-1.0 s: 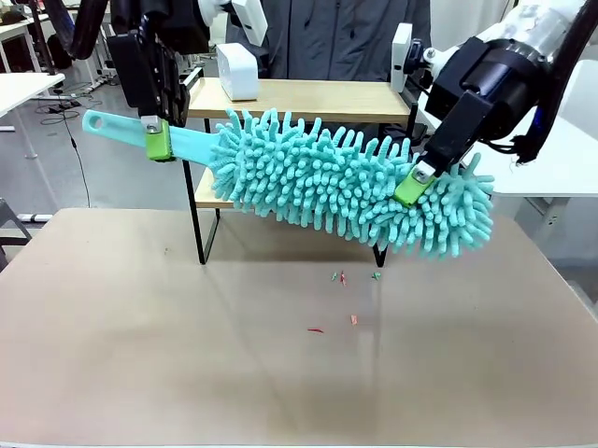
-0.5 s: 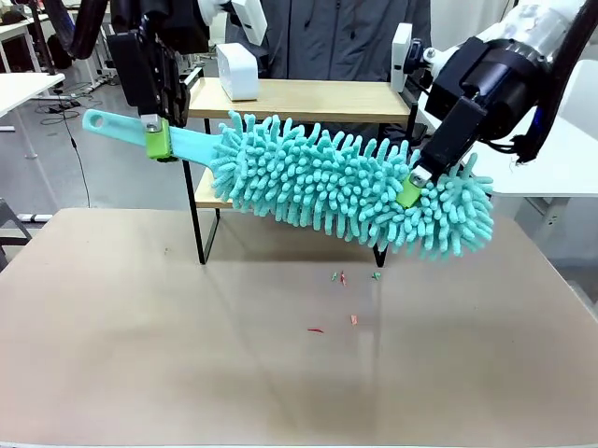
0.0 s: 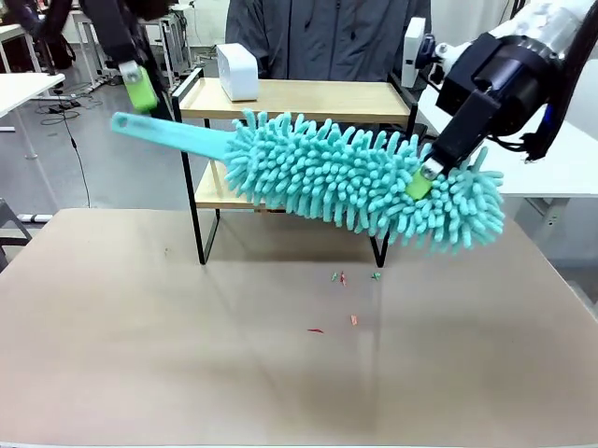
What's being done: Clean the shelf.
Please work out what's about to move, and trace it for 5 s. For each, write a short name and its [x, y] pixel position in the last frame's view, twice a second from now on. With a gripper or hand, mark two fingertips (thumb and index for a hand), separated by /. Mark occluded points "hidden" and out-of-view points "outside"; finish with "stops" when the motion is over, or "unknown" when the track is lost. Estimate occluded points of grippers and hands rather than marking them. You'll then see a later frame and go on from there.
turquoise microfiber duster: [330, 175] [481, 62] [555, 117] [551, 166] [554, 166] [555, 166] [551, 159] [510, 86] [377, 41] [328, 47] [319, 49]
hand on the left: [266, 199]/[263, 211] [266, 199]/[263, 211] [265, 199]/[262, 211] [265, 199]/[262, 211] [265, 199]/[261, 211] [264, 199]/[260, 211] [263, 199]/[259, 211] [260, 199]/[257, 211] [249, 200]/[245, 212] [236, 200]/[233, 211] [235, 199]/[234, 210]
hand on the right: outside [379, 207]/[383, 219] [379, 206]/[383, 218] [396, 204]/[402, 215] [497, 134]/[514, 139] [513, 122]/[511, 131] [510, 119]/[507, 129] [468, 108]/[474, 119] [385, 91]/[380, 101] [332, 106]/[323, 114] [324, 106]/[316, 115]
robot's left gripper: [140, 99]/[165, 120] [17, 52]/[30, 89] [72, 68]/[63, 111] [50, 51]/[45, 95] [52, 55]/[47, 99] [52, 55]/[47, 99] [52, 55]/[47, 99] [99, 74]/[98, 119] [147, 117]/[149, 161] stops
robot's right gripper: [407, 201]/[409, 195] [560, 93]/[570, 81] [585, 141]/[588, 131] [552, 180]/[552, 170] [560, 183]/[560, 174] [559, 183]/[558, 173] [567, 196]/[568, 150] [516, 178]/[520, 132] [427, 194]/[432, 139] [444, 184]/[451, 128] [443, 185]/[450, 129]

